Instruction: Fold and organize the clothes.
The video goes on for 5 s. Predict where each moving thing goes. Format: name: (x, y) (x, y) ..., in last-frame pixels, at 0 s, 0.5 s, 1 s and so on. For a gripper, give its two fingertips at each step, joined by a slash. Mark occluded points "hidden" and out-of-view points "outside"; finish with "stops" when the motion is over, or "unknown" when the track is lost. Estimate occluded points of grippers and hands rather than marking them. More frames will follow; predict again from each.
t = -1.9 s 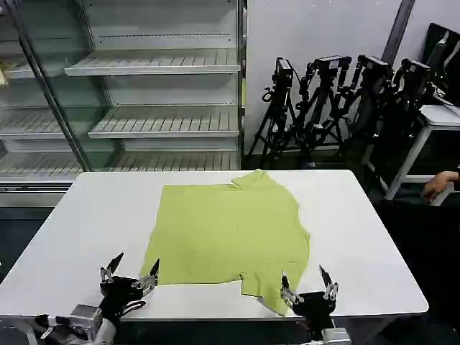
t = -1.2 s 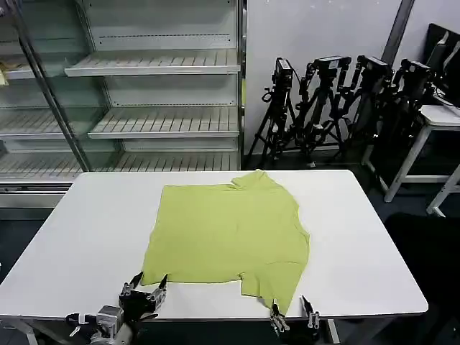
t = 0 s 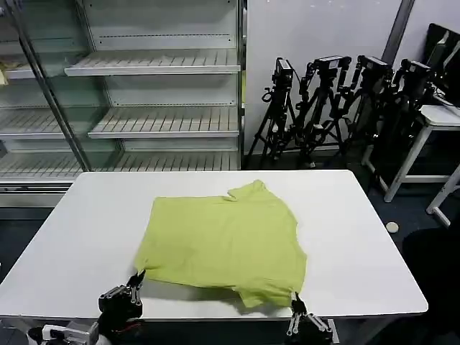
lime green T-shirt: (226, 244) (226, 237) (226, 233) (225, 232) (224, 231) (224, 230) (224, 232) (224, 234) (223, 238) (220, 251) (218, 262)
robot's left gripper: (142, 271)/(142, 271) (145, 264)/(146, 264) (153, 256)/(154, 257) (154, 250)/(155, 250) (140, 242)/(165, 249) (134, 243)/(161, 249) (130, 253)/(154, 255) (143, 259)/(144, 259) (142, 265)/(143, 265) (133, 277)/(134, 277) (106, 291)/(136, 291)
robot's right gripper: (296, 277)/(296, 277) (293, 254)/(293, 254) (287, 236)/(287, 236) (284, 224)/(284, 224) (268, 226)/(293, 219) (272, 229)/(298, 222) (283, 247)/(309, 243) (293, 259)/(293, 259) (292, 265)/(292, 265) (296, 278)/(296, 278) (284, 287)/(314, 280)

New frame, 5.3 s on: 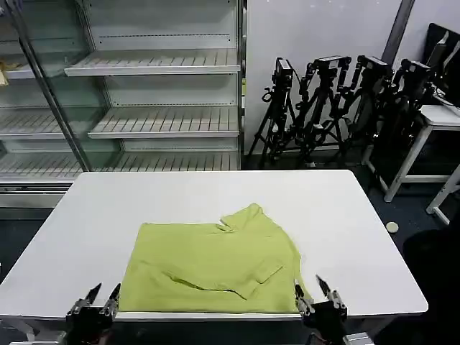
lime green T-shirt: (216, 267) (216, 267) (215, 267) (214, 267) (214, 267) (214, 267) (212, 266) (210, 268) (211, 274) (213, 280) (213, 280)
robot's left gripper: (92, 285)/(125, 284) (107, 258)/(137, 259) (126, 238)/(152, 240) (134, 225)/(157, 227) (147, 222)/(147, 222) (147, 225)/(147, 225) (142, 218)/(143, 218) (138, 221)/(138, 221) (136, 240)/(137, 240) (122, 256)/(149, 257) (121, 260)/(148, 259)
robot's right gripper: (290, 271)/(321, 265) (277, 234)/(304, 229) (257, 207)/(280, 203) (248, 204)/(269, 201) (253, 207)/(253, 207) (250, 209)/(250, 209) (254, 198)/(254, 198) (266, 206)/(266, 206) (280, 232)/(280, 232) (269, 260)/(295, 256) (275, 263)/(303, 260)

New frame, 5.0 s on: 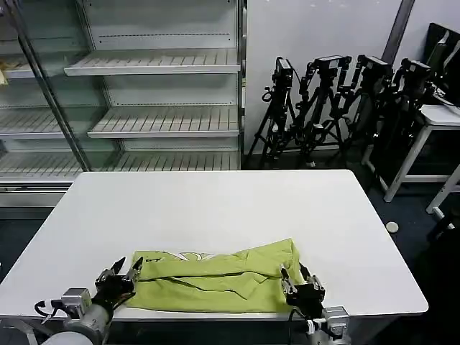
lime green T-shirt: (213, 280) (213, 280) (215, 280) (189, 276) (162, 271) (173, 269) (186, 270) (187, 272) (187, 272) (188, 272) (191, 272)
robot's left gripper: (121, 260)/(148, 259) (146, 267)/(147, 267) (152, 272)/(152, 272) (122, 265)/(123, 265) (76, 239)/(77, 239) (143, 236)/(143, 236) (187, 252)/(203, 243) (201, 253)/(219, 247) (140, 249)/(161, 243) (139, 263)/(158, 255) (168, 263)/(169, 263)
robot's right gripper: (275, 263)/(303, 260) (285, 268)/(315, 266) (289, 270)/(319, 269) (291, 267)/(321, 267) (292, 269)/(322, 269) (297, 271)/(328, 271) (300, 272)/(330, 272) (298, 270)/(328, 270) (291, 270)/(321, 269) (295, 270)/(325, 270) (300, 269)/(331, 270)

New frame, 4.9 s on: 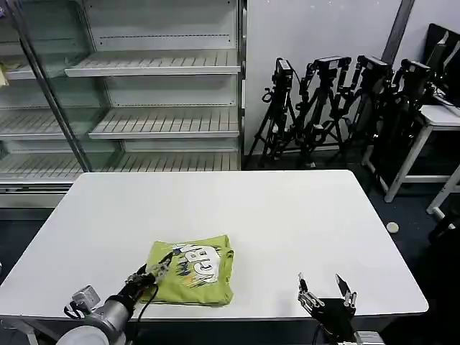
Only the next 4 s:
lime green T-shirt: (189, 272) (197, 272) (172, 267) (120, 254) (77, 237) (133, 248) (184, 241) (193, 243) (193, 243)
robot's left gripper: (165, 263)/(167, 262) (174, 265)/(174, 264) (168, 262)/(169, 262) (83, 236)/(84, 235) (72, 214)/(73, 214) (165, 239)/(166, 239) (209, 231)/(223, 234) (225, 221)/(247, 224) (167, 207)/(192, 210)
robot's right gripper: (300, 270)/(330, 270) (302, 270)/(333, 271) (301, 270)/(332, 270) (292, 267)/(322, 267) (281, 269)/(310, 268) (280, 275)/(309, 275) (282, 274)/(311, 274) (286, 269)/(316, 268) (287, 260)/(319, 256)

